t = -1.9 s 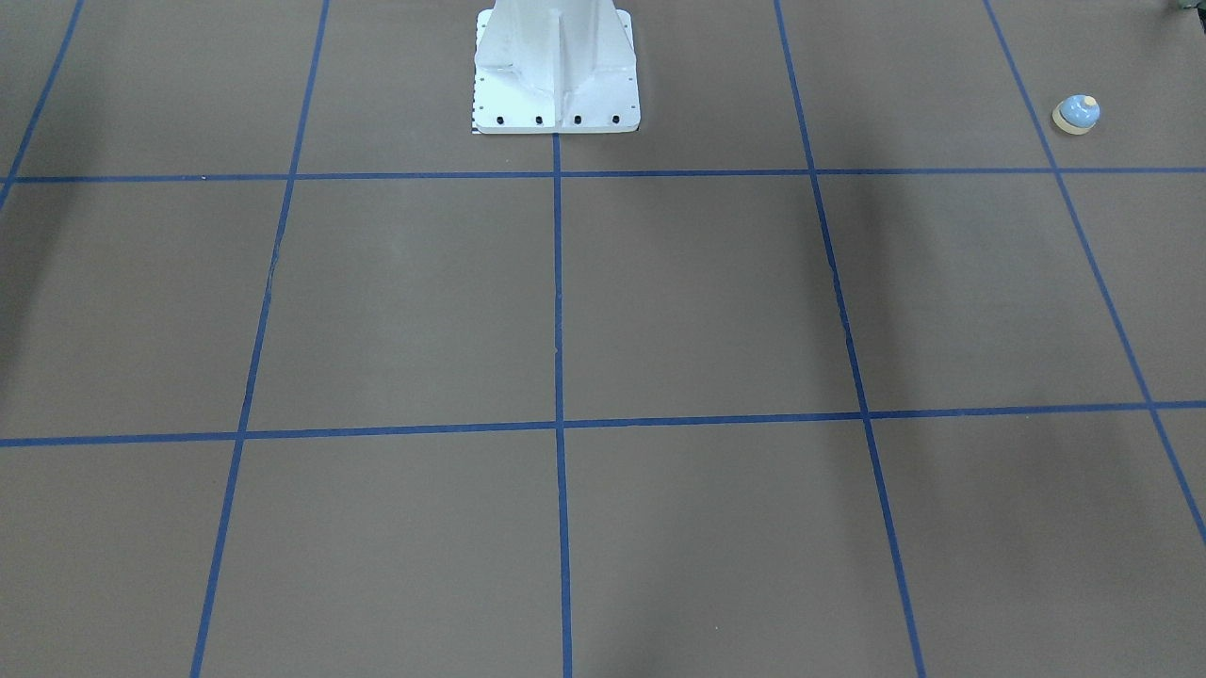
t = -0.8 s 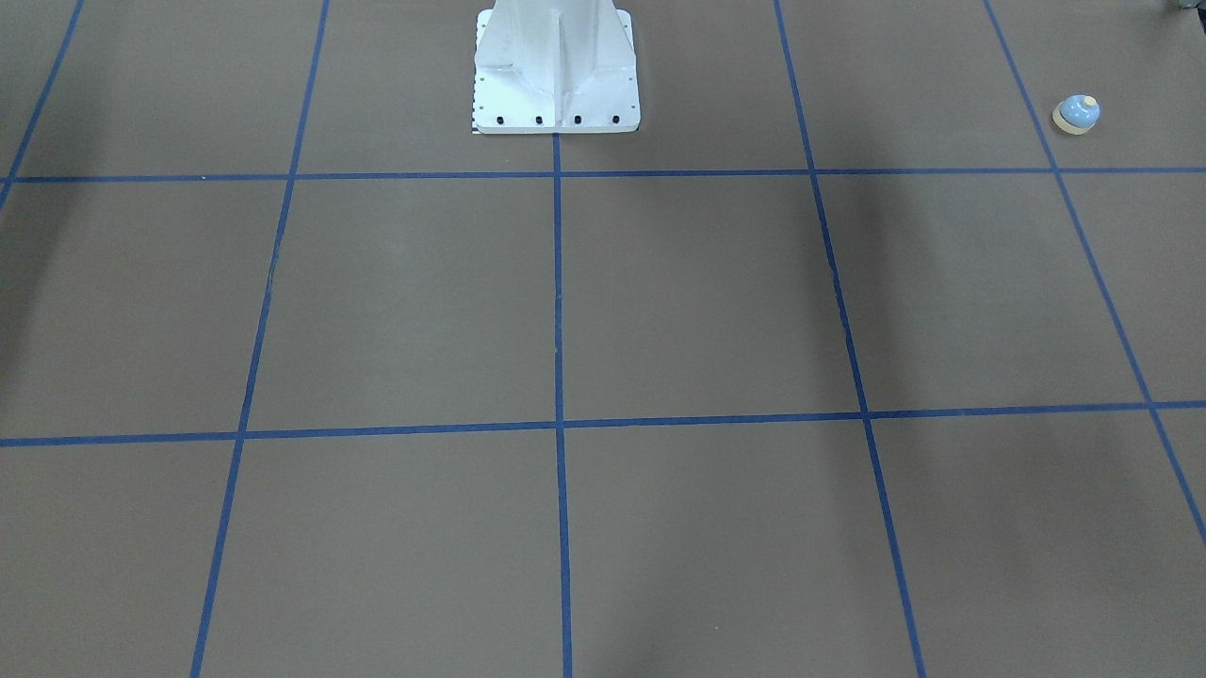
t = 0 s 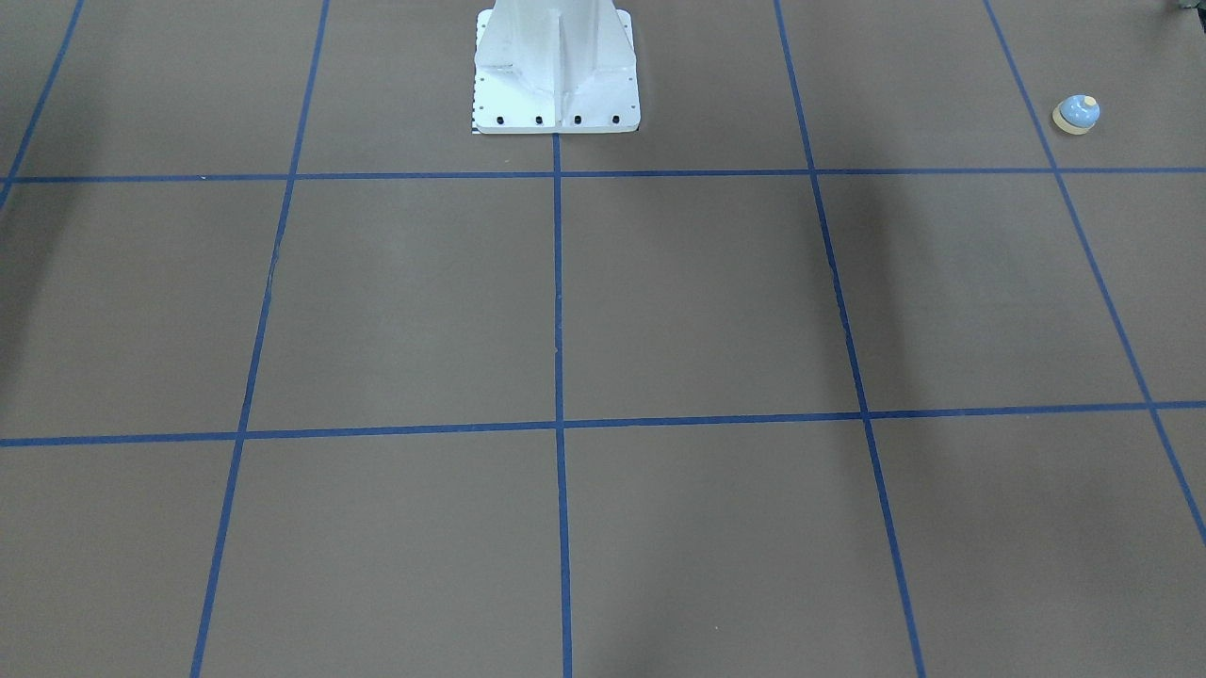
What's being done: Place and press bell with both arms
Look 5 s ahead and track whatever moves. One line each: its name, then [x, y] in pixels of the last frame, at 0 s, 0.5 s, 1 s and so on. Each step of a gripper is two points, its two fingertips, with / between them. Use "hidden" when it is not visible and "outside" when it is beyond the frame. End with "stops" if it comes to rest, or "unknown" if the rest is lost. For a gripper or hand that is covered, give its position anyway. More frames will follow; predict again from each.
robot's left gripper: outside outside outside outside outside outside/[1182, 172] [1182, 164]/[1127, 157] [1151, 125]/[1101, 115] [1111, 120]/[1064, 111] stops

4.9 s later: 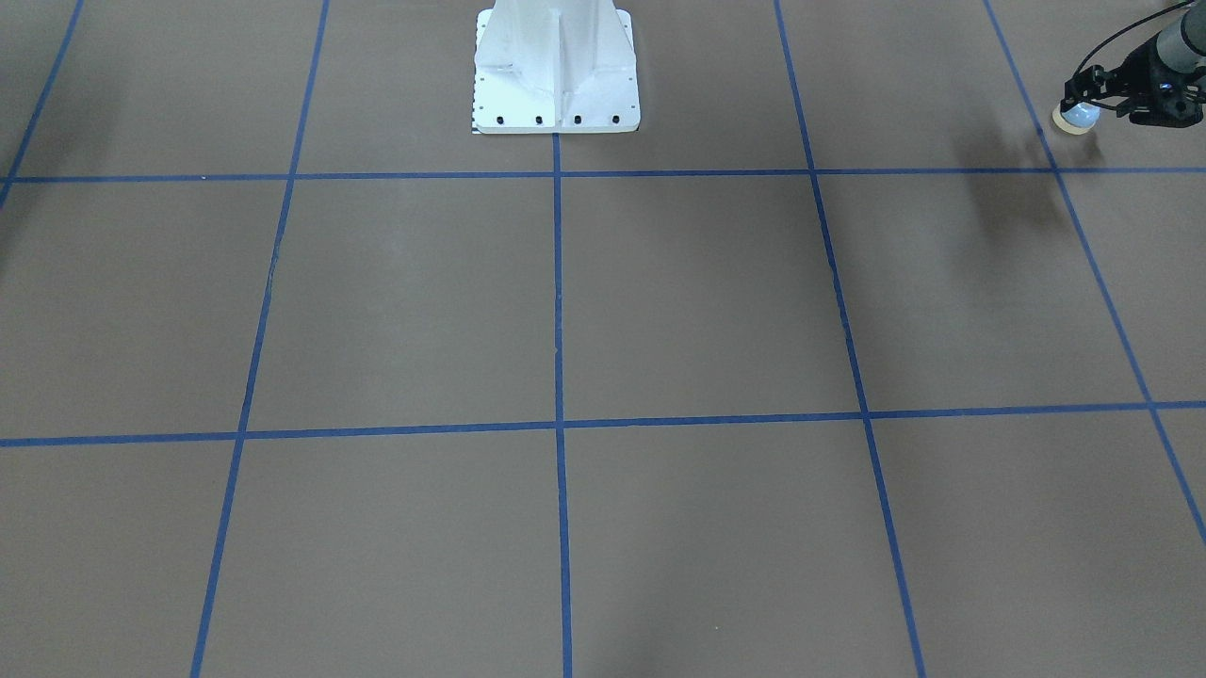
small blue bell: [1076, 115] [1076, 115] [1076, 115] [1076, 115] [1076, 115] [1075, 114] [1071, 111] [1068, 108] [1065, 118] [1064, 134] [1070, 162]
robot's left gripper: [1114, 114]/[1063, 110] [1108, 114]/[1057, 109] [1104, 111]/[1053, 105] [1100, 114]/[1049, 108] [1098, 118]/[1047, 112] [1097, 117]/[1048, 111] [1088, 118]/[1049, 112] [1082, 116]/[1047, 109] [1072, 94]/[1038, 85] [1069, 123]/[1033, 114] [1080, 181]/[1042, 173]

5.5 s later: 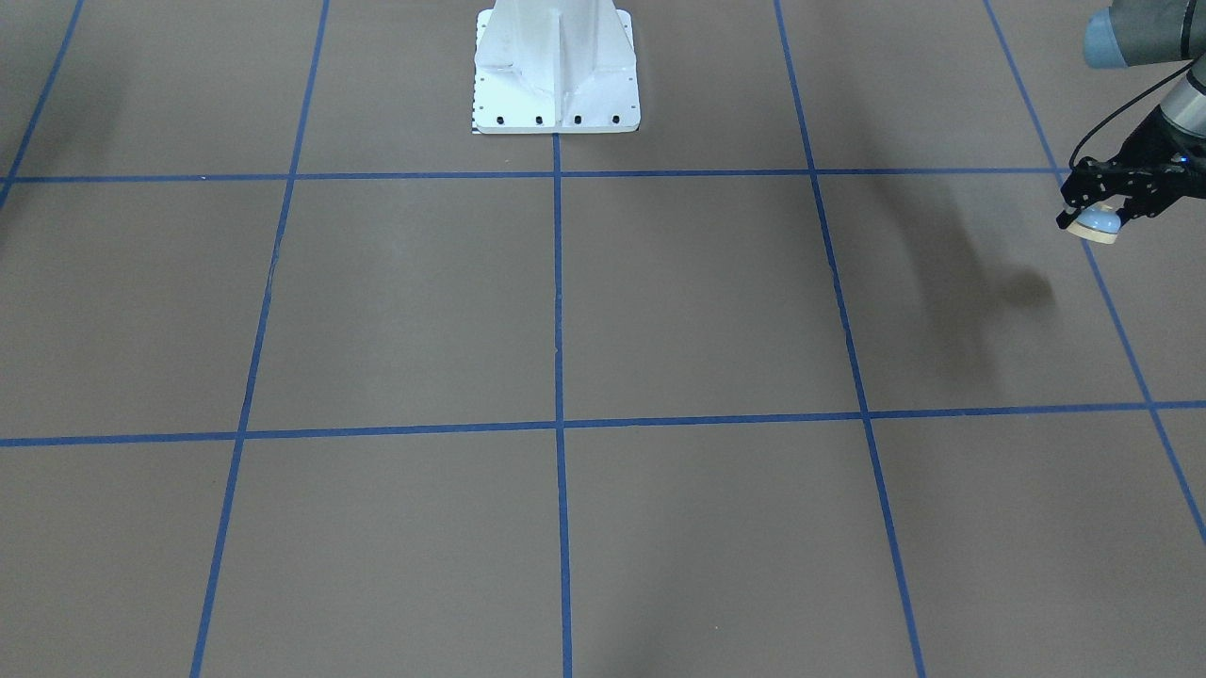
small blue bell: [1095, 222] [1145, 282] [1161, 339] [1146, 393] [1035, 418] [844, 414] [716, 390] [629, 354] [558, 324] stops
robot's left gripper: [1108, 250]/[1065, 243] [1152, 300]/[1105, 293] [1169, 363]/[1118, 353] [1161, 413]/[1106, 405] [1025, 444]/[969, 436] [830, 419]/[778, 409] [670, 371]/[622, 362] [594, 325]/[549, 318] [580, 319]/[535, 313] [579, 316]/[534, 309] [587, 315]/[525, 305]

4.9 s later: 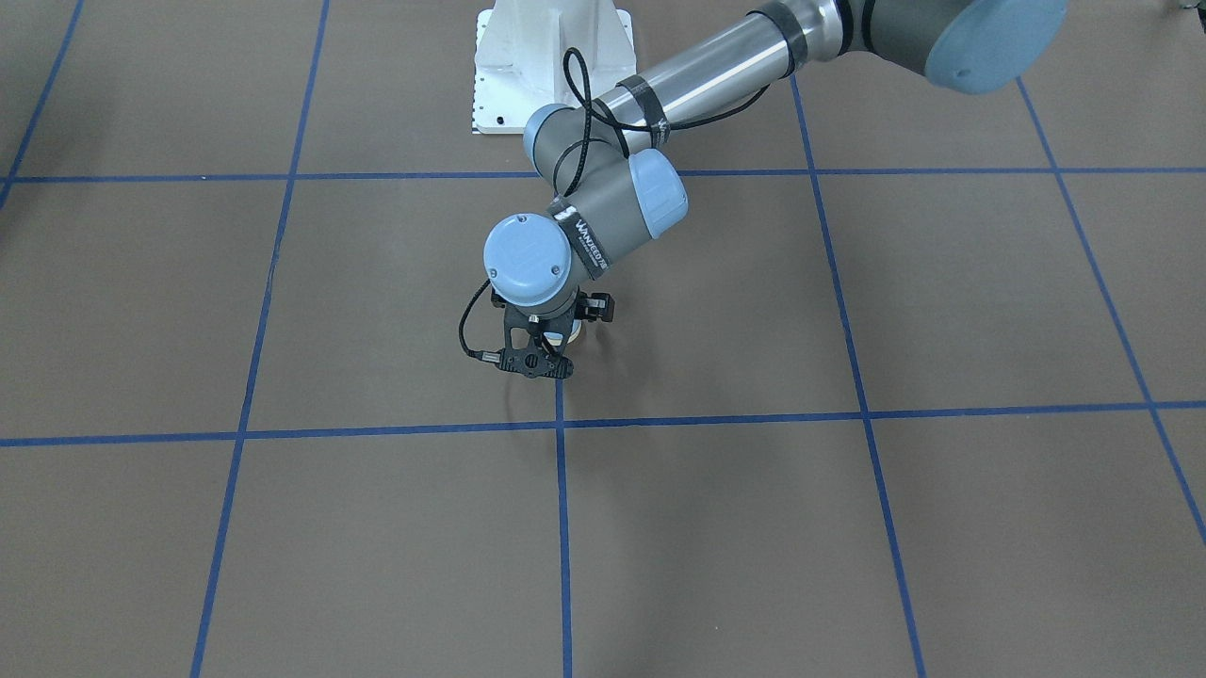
robot's left gripper: [586, 314]/[526, 305] [581, 317]/[516, 306] [671, 334]/[596, 320] [868, 324]/[792, 301] [1111, 306]/[1026, 284] outside/[1204, 256] outside outside stops
robot's right gripper: outside outside outside outside [197, 320]/[123, 329] [412, 261]/[339, 265] [494, 203]/[419, 203] [548, 197]/[475, 194] [586, 241]/[514, 243] [581, 284]/[541, 288] [554, 300]/[554, 300]

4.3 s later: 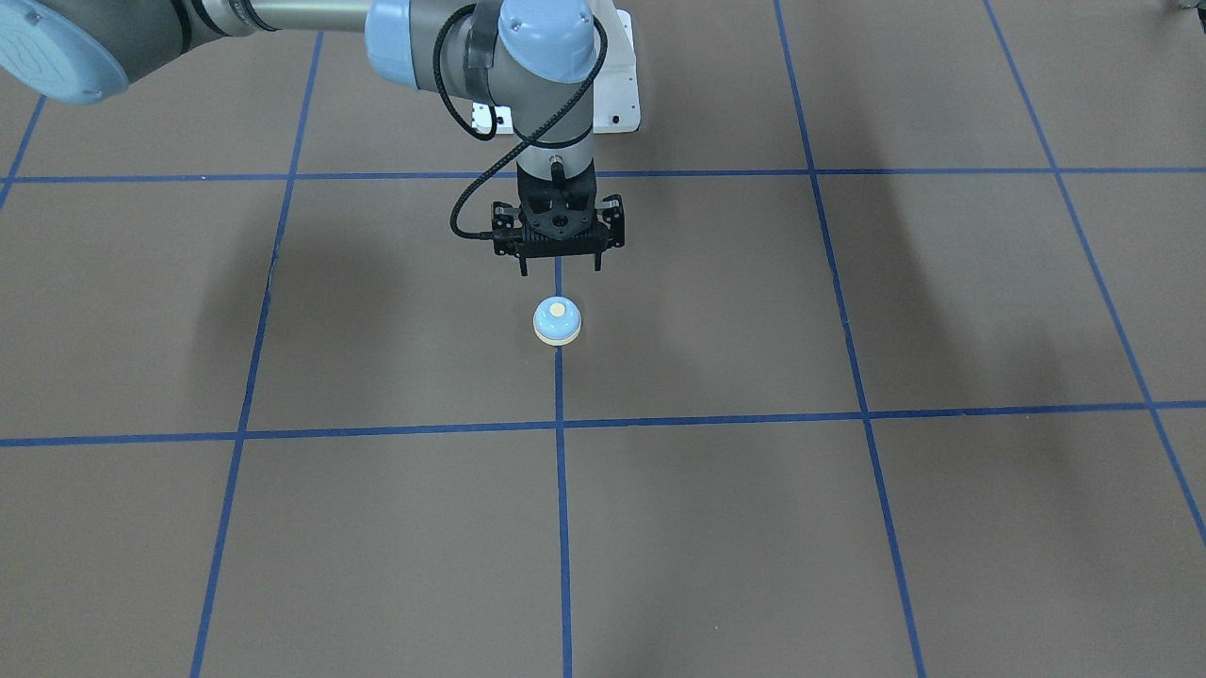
robot's right gripper: [591, 272]/[529, 277] [562, 296]/[549, 297] [556, 308]/[556, 308] [557, 309]/[557, 309] [553, 310]/[553, 310] [568, 301]/[568, 301] [565, 296]/[565, 296] [543, 331]/[499, 332] [402, 368]/[324, 379] [181, 368]/[94, 389] outside

